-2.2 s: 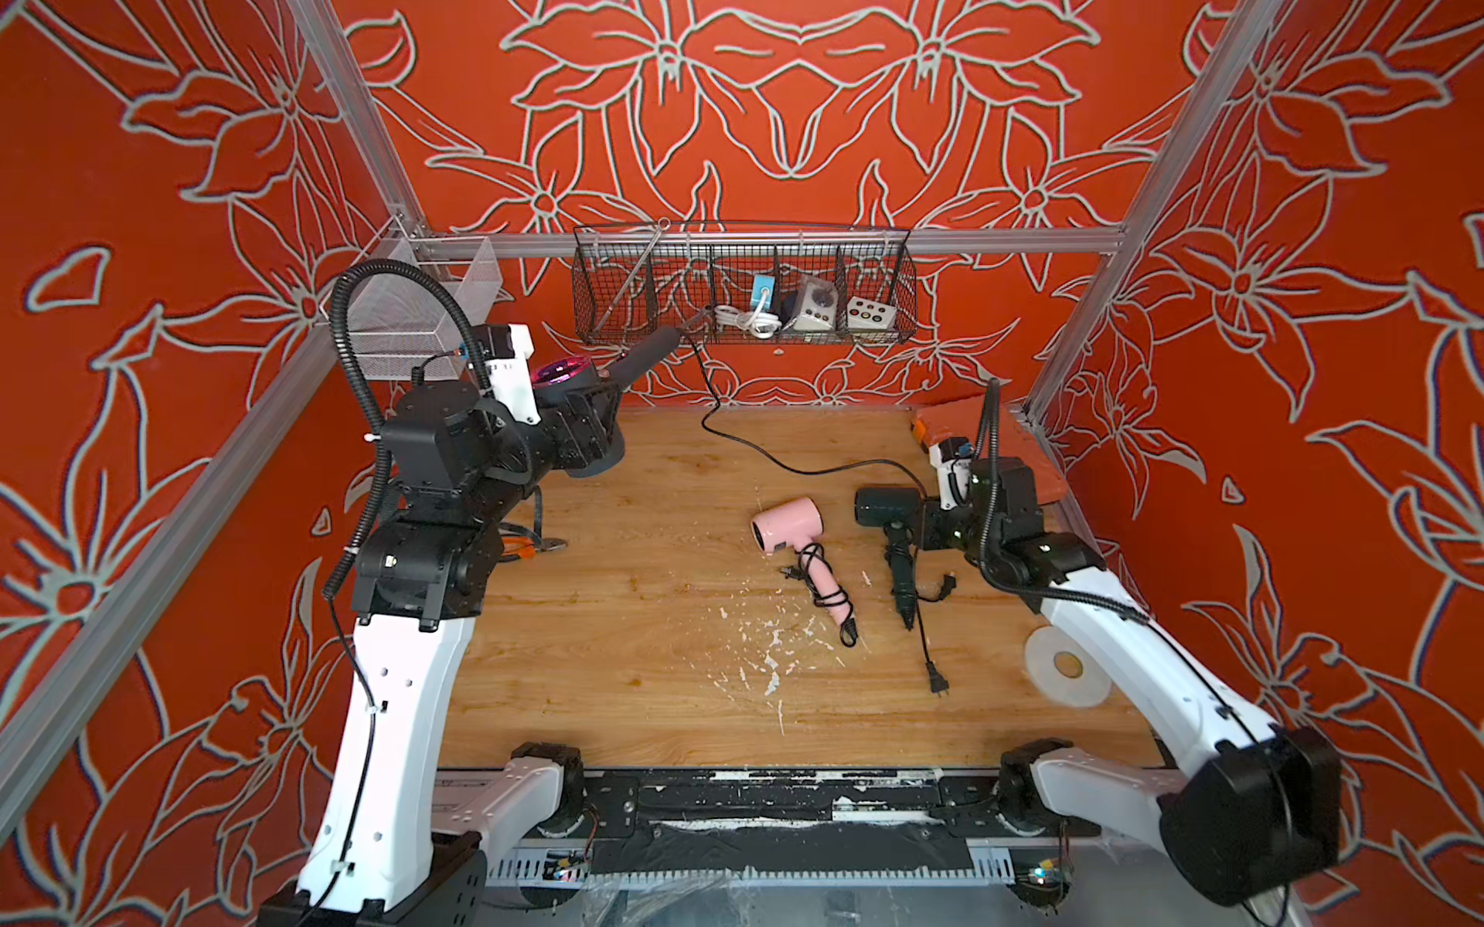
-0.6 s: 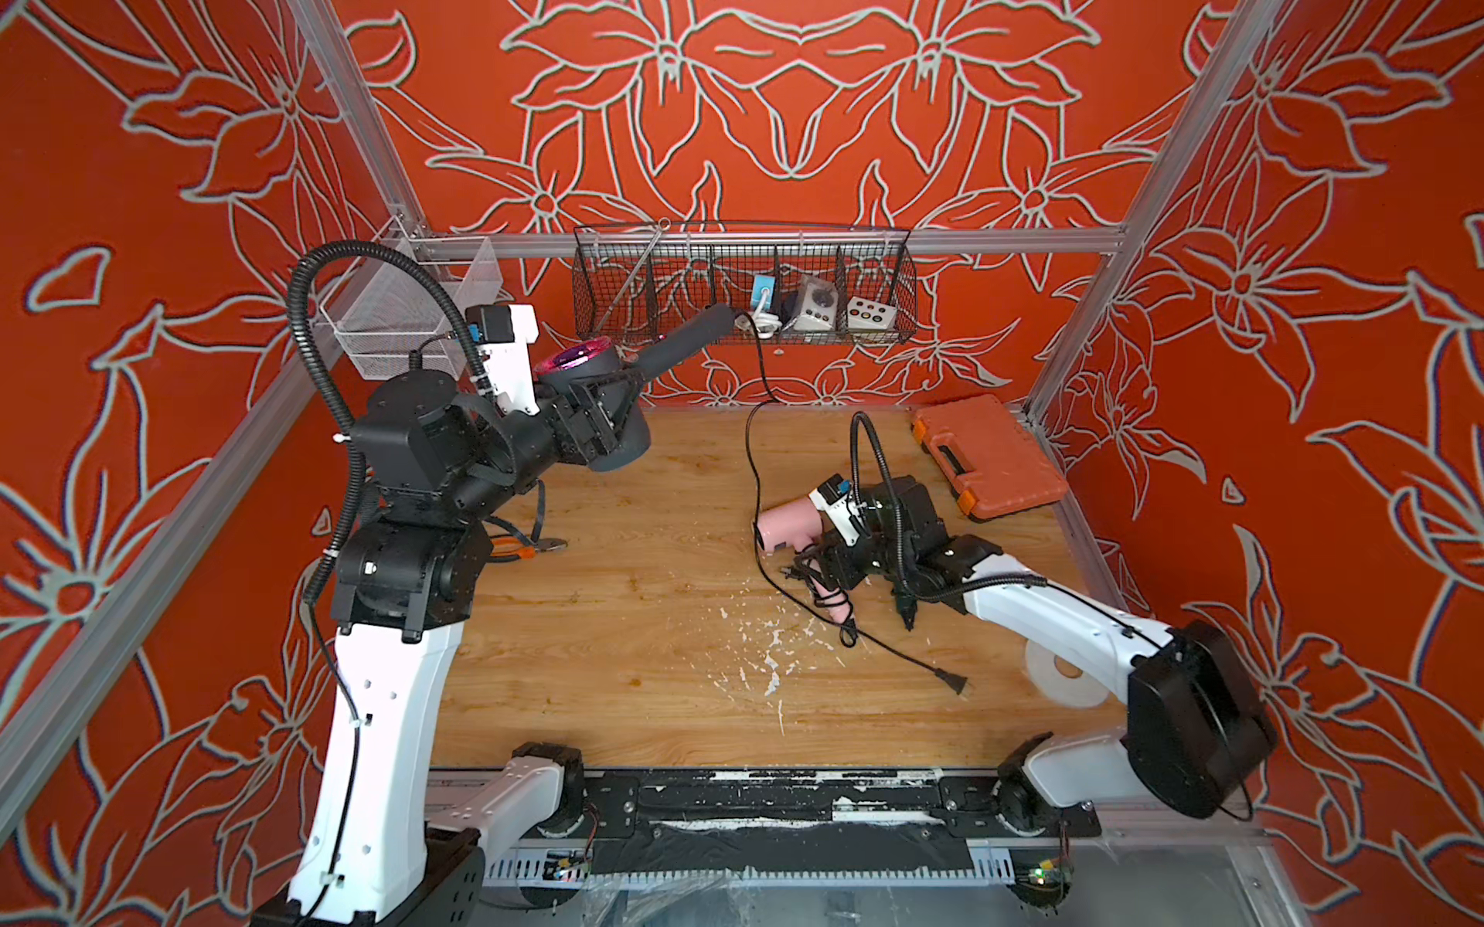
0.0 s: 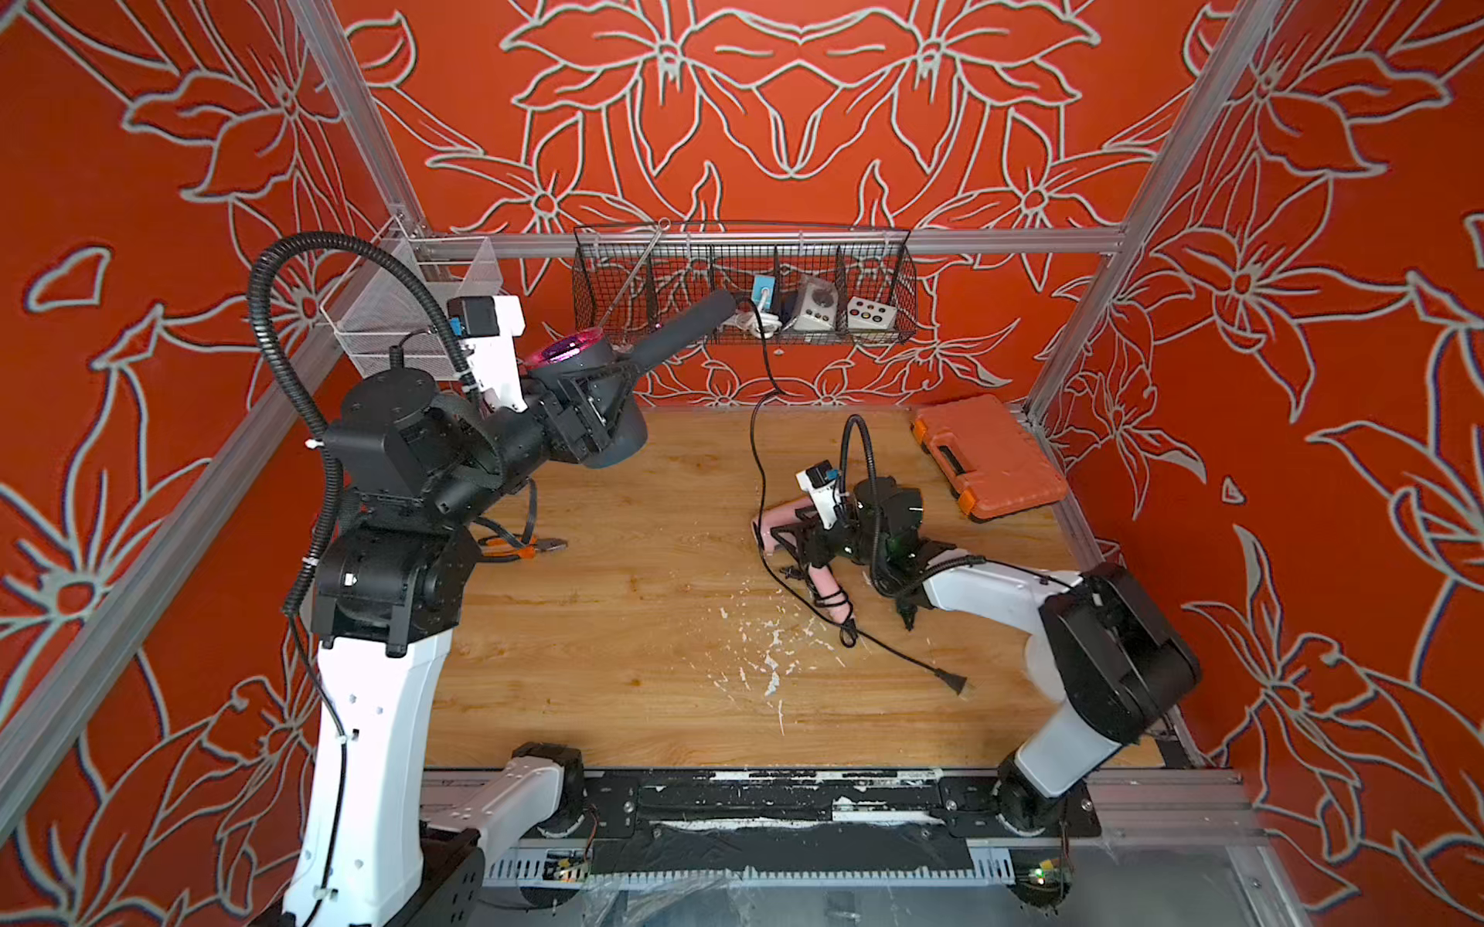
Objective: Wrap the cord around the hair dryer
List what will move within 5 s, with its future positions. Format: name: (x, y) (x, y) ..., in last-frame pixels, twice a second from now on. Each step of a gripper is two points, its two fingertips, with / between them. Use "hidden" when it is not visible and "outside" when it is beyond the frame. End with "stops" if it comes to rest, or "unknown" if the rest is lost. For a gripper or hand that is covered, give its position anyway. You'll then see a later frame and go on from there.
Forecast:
grey and magenta hair dryer: (624, 382) (624, 387) (624, 387) (618, 383) (630, 390) (666, 406) (694, 423) (729, 453) (759, 495) (773, 508) (780, 491)
black power cord with plug: (800, 519) (798, 521) (798, 521) (801, 527) (813, 530) (837, 533) (837, 535) (836, 537) (845, 511) stops
robot's left gripper: (699, 421)/(739, 453) (642, 393)/(695, 417) (545, 403)/(602, 402) (524, 404)/(582, 398) (538, 397)/(593, 391) (564, 395)/(614, 390) (588, 392)/(633, 389) (599, 383)/(642, 382) stops
robot's right gripper: (796, 453)/(813, 444) (825, 452)/(827, 450) (979, 447)/(983, 447) (1044, 477)/(1048, 477) (964, 575)/(967, 576) (926, 525)/(929, 525) (881, 540)/(917, 531) (818, 562)/(847, 540) (771, 531)/(795, 514) (751, 514)/(770, 502) (749, 508)/(751, 507)

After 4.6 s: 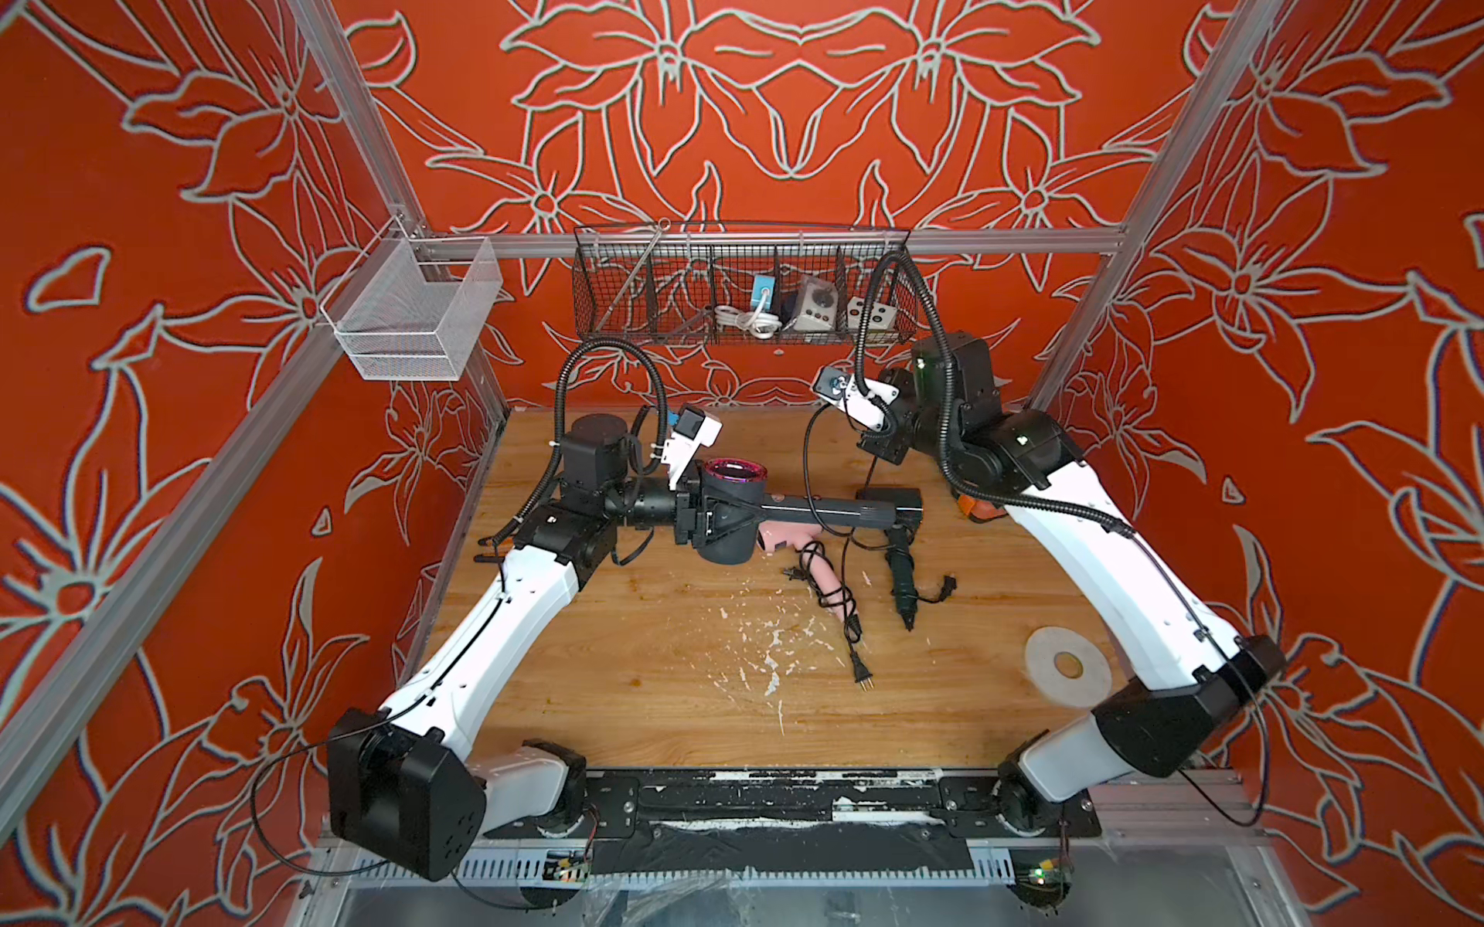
grey and magenta hair dryer: (774, 510) (781, 487) (784, 473) (777, 442) (767, 422) (759, 407) (751, 392) (740, 385) (730, 380) stops
black power cord with plug: (851, 508) (853, 514) (853, 510) (851, 495) (843, 486) (833, 480) (823, 475) (809, 473) (797, 470) stops
robot's left gripper: (592, 375)/(635, 373) (591, 375)/(634, 372) (601, 366)/(645, 366) (664, 400)/(697, 404) (717, 464)/(743, 479) (742, 486)/(756, 508) (761, 478)/(766, 503) (766, 447)/(768, 470) (740, 407)/(745, 421) (729, 385)/(739, 394) (713, 372)/(724, 372)
robot's right gripper: (747, 511)/(765, 500) (751, 509)/(753, 508) (793, 513)/(795, 511) (839, 482)/(841, 479) (840, 438)/(842, 435) (852, 408)/(853, 404) (851, 408)/(852, 405) (846, 440)/(848, 438) (857, 452)/(859, 451) (806, 489)/(808, 487) (754, 495)/(756, 492)

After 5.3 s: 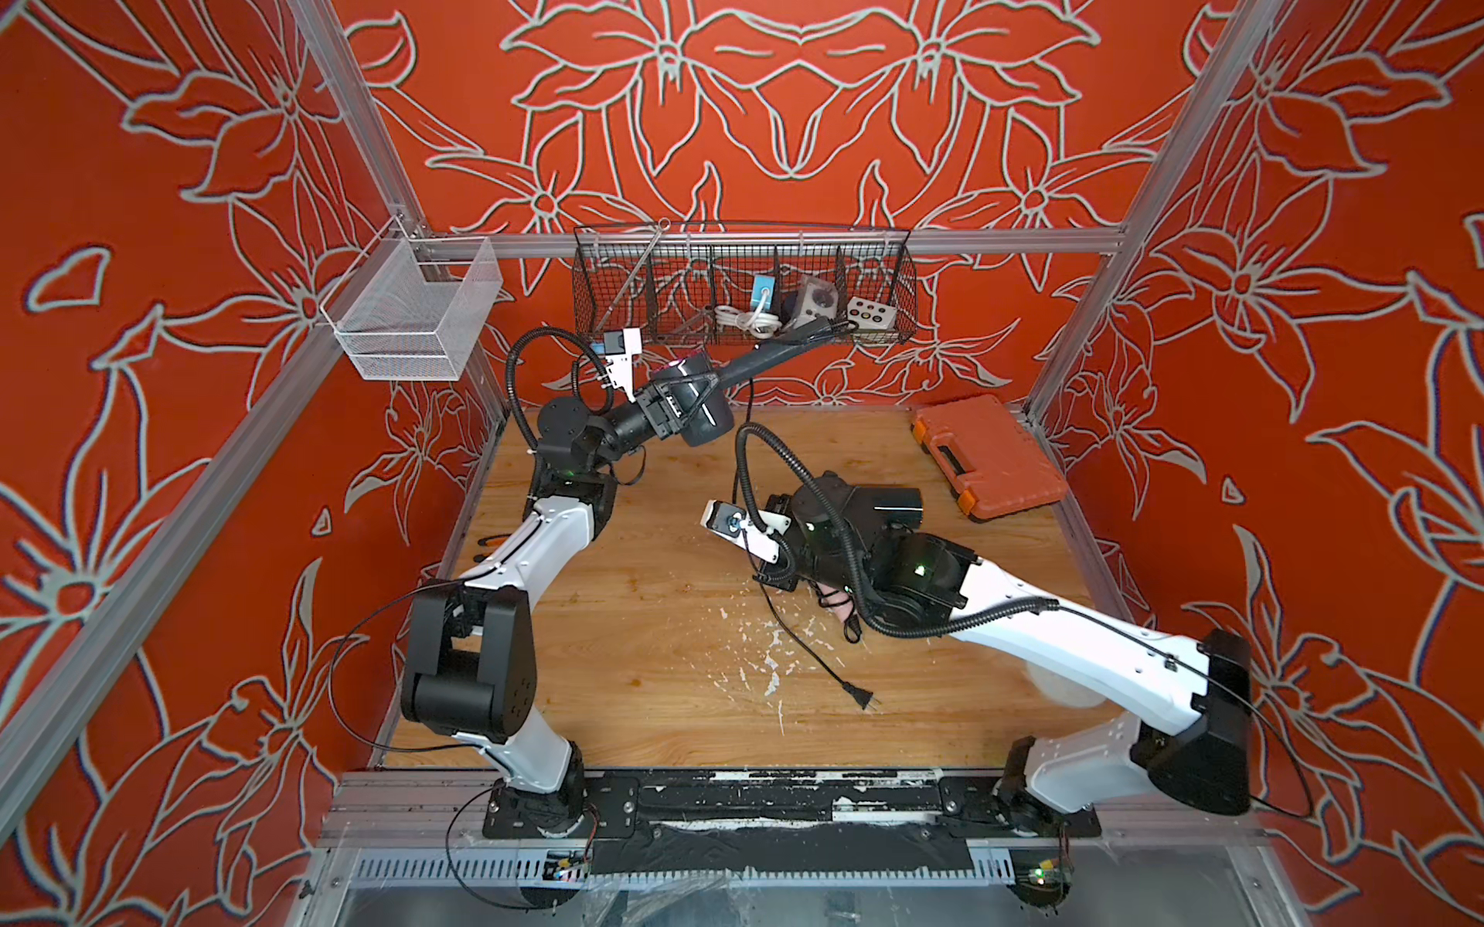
grey and magenta hair dryer: (726, 382) (719, 378) (719, 378) (719, 392) (726, 440) (740, 482) (756, 493) (770, 497) (785, 500) (777, 469) (769, 443)
black power cord with plug: (793, 473) (784, 470) (784, 470) (784, 485) (803, 523) (833, 545) (845, 536) (848, 521) (850, 506) (845, 490) (844, 476)
robot's left gripper: (710, 374)/(720, 375) (705, 376)/(715, 377) (701, 374)/(710, 374) (697, 372)/(706, 371) (694, 392)/(712, 395) (714, 454)/(740, 472) (745, 487)/(767, 516) (727, 465)/(754, 501) (759, 479)/(774, 513) (747, 447)/(758, 471) (743, 422)/(751, 444)
robot's right gripper: (735, 513)/(737, 510) (737, 519)/(738, 516) (728, 540)/(729, 536) (725, 558)/(725, 554) (749, 575)/(749, 571) (800, 524)/(800, 520) (840, 455)/(841, 451) (852, 414)/(853, 410) (801, 435)/(802, 432) (810, 464)/(819, 430) (836, 437)/(852, 402)

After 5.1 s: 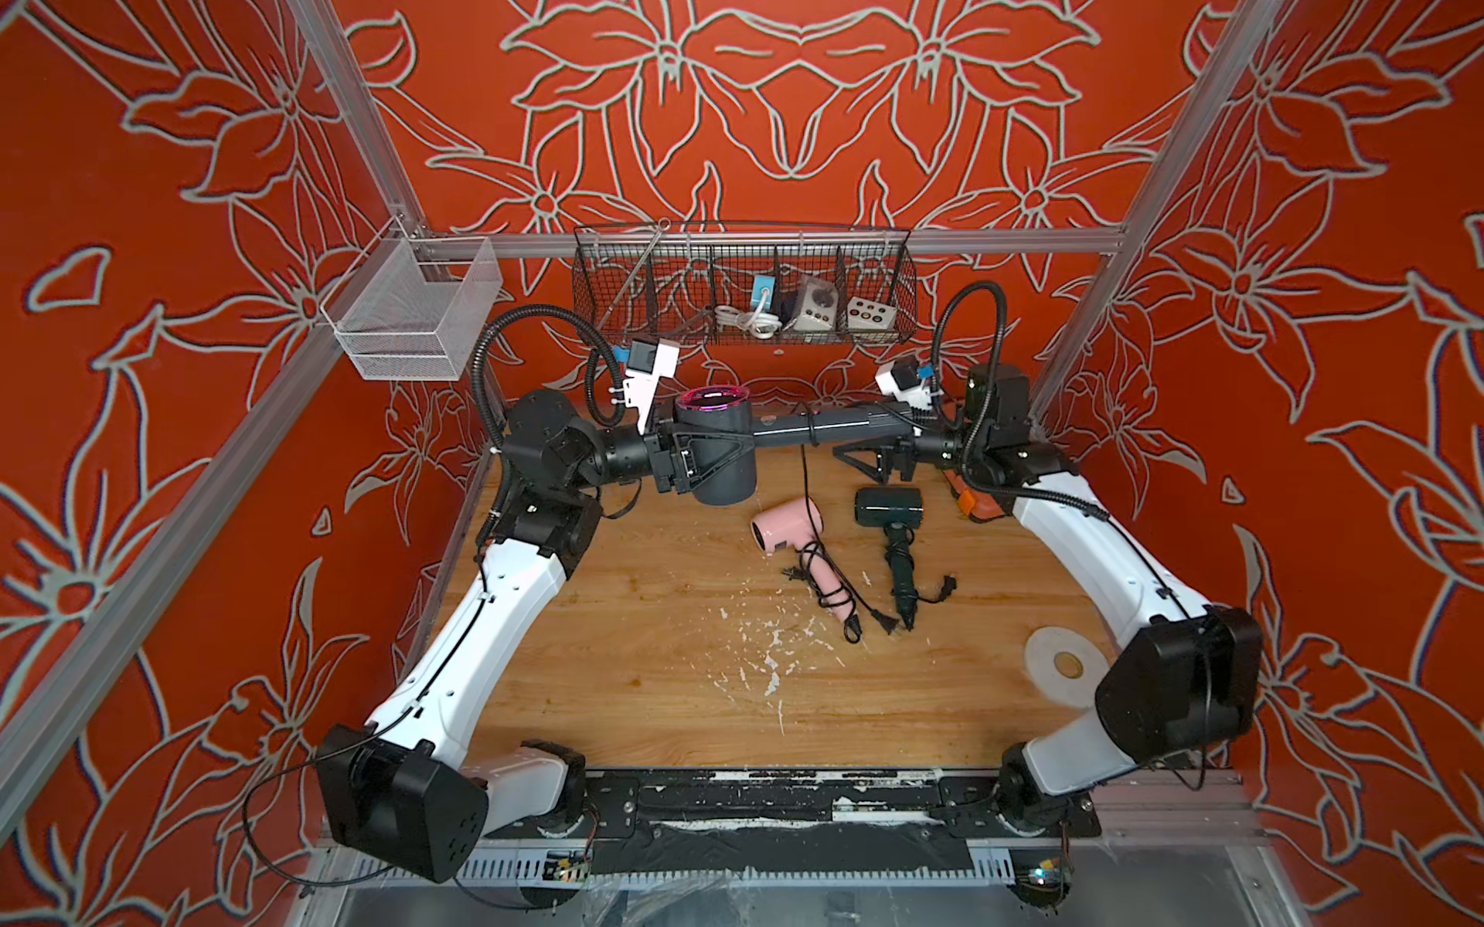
grey and magenta hair dryer: (768, 438) (770, 428) (767, 420) (754, 391) (714, 364) (694, 402) (719, 461) (761, 519) (772, 502) (773, 451) (744, 399)
black power cord with plug: (844, 473) (844, 465) (839, 461) (828, 446) (788, 441) (779, 466) (807, 473) (846, 484) (866, 485) (857, 465) (830, 440)
robot's left gripper: (743, 416)/(750, 439) (742, 406)/(749, 431) (742, 402)/(749, 426) (730, 381)/(743, 397) (675, 349)/(699, 348) (665, 386)/(696, 385) (696, 450)/(724, 453) (737, 511)/(751, 534) (749, 481)/(753, 505) (752, 426)/(757, 443) (720, 392)/(729, 388)
robot's right gripper: (835, 450)/(850, 417) (820, 510)/(841, 482) (795, 515)/(808, 500) (801, 512)/(803, 509) (793, 550)/(794, 547) (815, 543)/(817, 538) (843, 463)/(845, 458) (885, 396)/(887, 392) (881, 427)/(883, 425) (864, 460)/(867, 458) (829, 510)/(831, 507)

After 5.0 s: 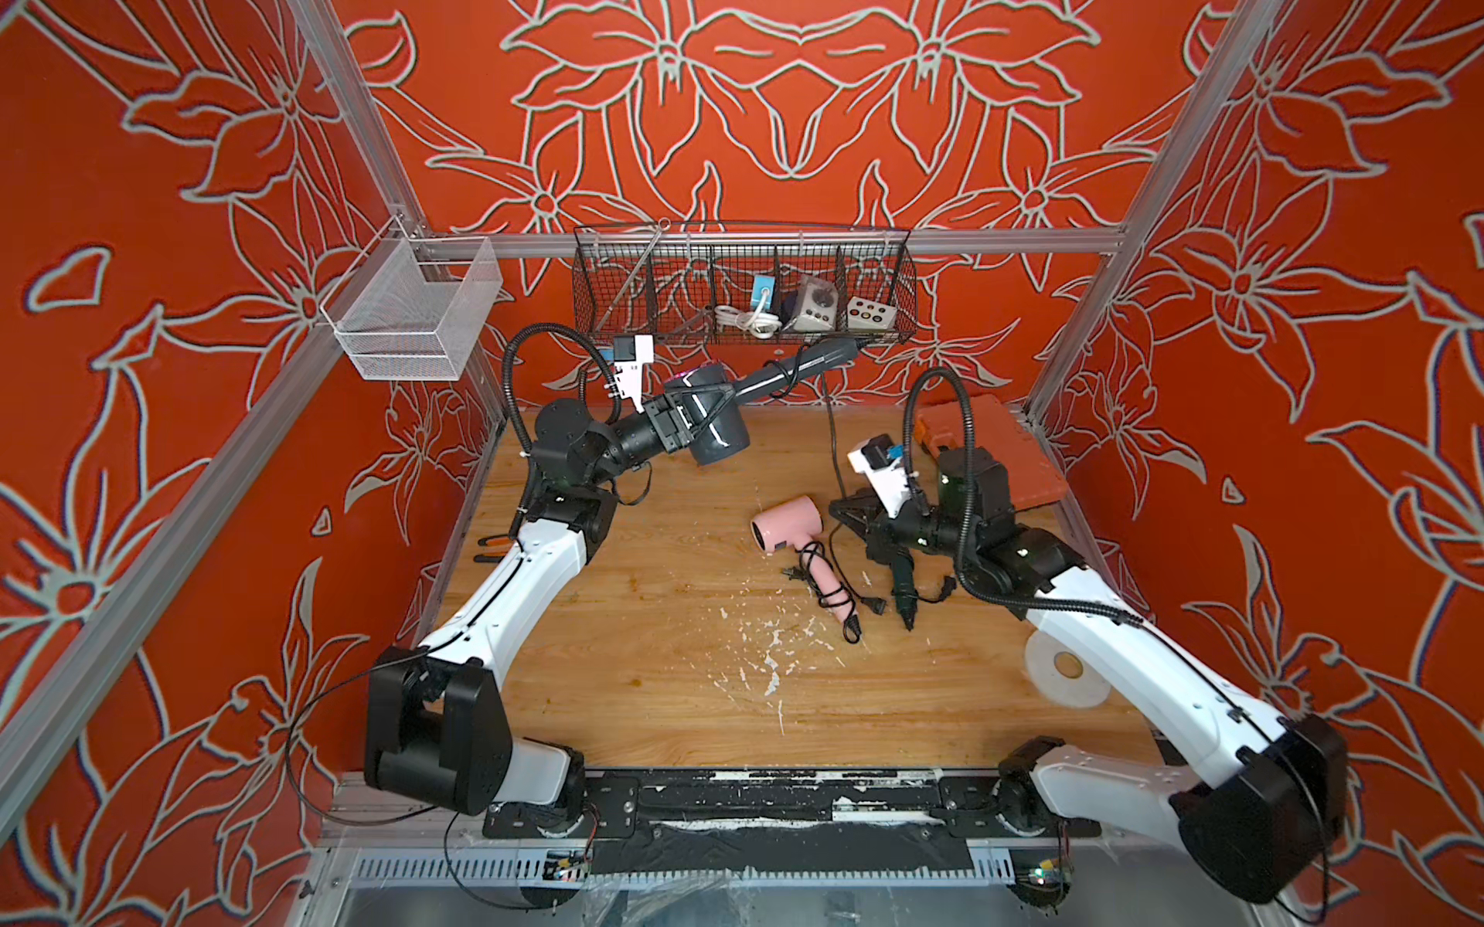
grey and magenta hair dryer: (744, 399) (733, 415) (721, 432) (745, 486) (781, 522) (801, 508) (795, 478) (786, 447) (786, 432) (786, 422) (786, 416)
black power cord with plug: (830, 440) (822, 451) (813, 461) (826, 488) (849, 503) (866, 498) (868, 477) (866, 455) (862, 438) (859, 427) (860, 421)
robot's left gripper: (720, 392)/(729, 388) (702, 400)/(716, 391) (696, 423)/(724, 421) (720, 471)/(753, 483) (761, 510)/(783, 530) (784, 490)/(793, 508) (771, 455)/(776, 469) (758, 428)/(761, 439) (756, 413)/(759, 426) (755, 402)/(758, 416) (755, 399)/(758, 412)
robot's right gripper: (829, 510)/(831, 507) (801, 541)/(803, 538) (838, 515)/(840, 512) (840, 455)/(841, 451) (821, 442)/(822, 438) (815, 494)/(816, 476) (843, 474)/(852, 435) (856, 474)/(875, 429) (850, 504)/(878, 470) (840, 505)/(861, 479) (831, 515)/(848, 489)

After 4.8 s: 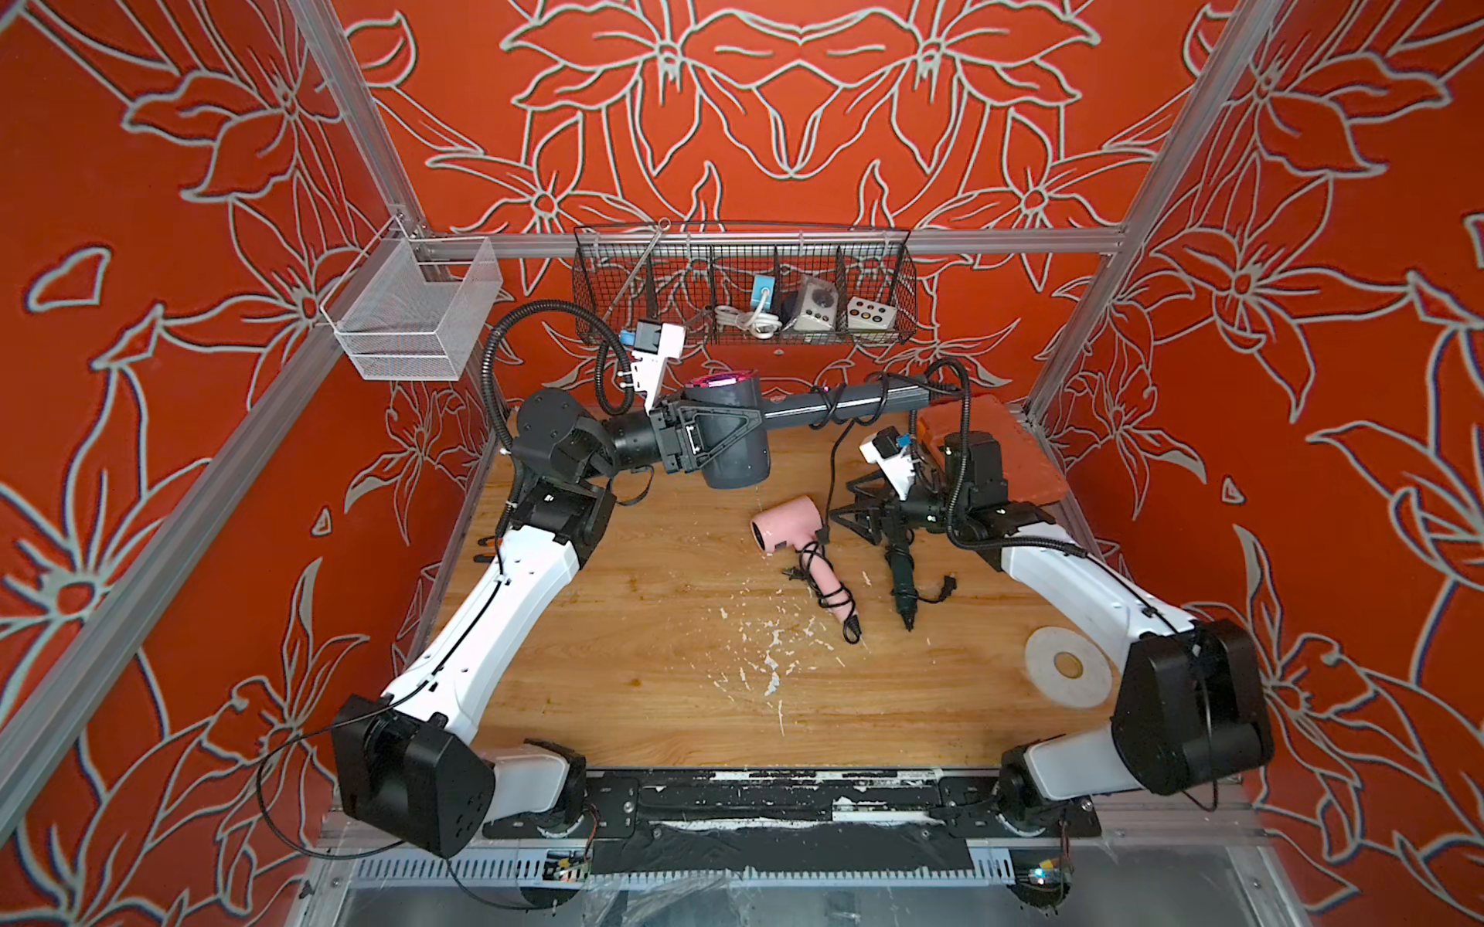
grey and magenta hair dryer: (786, 419) (786, 410) (777, 392) (744, 399) (717, 428) (731, 478) (768, 526) (788, 515) (794, 477) (784, 443) (766, 440)
black power cord with plug: (858, 424) (865, 415) (853, 403) (799, 428) (770, 451) (789, 474) (836, 496) (858, 491) (861, 469) (848, 446) (825, 447)
robot's left gripper: (755, 402)/(758, 415) (755, 393)/(757, 406) (743, 378)/(747, 385) (712, 378)/(727, 375) (684, 421)/(715, 418) (706, 458)/(738, 461) (743, 513)/(762, 531) (765, 500)/(770, 522) (780, 457)/(781, 473) (760, 427)/(764, 434) (741, 423)/(751, 424)
robot's right gripper: (831, 513)/(848, 487) (831, 518)/(844, 498) (829, 518)/(831, 516) (788, 571)/(789, 569) (807, 564)/(809, 561) (846, 473)/(848, 470) (874, 410)/(876, 407) (854, 453)/(856, 450) (842, 457)/(844, 456) (831, 493)/(832, 492) (815, 524)/(817, 523)

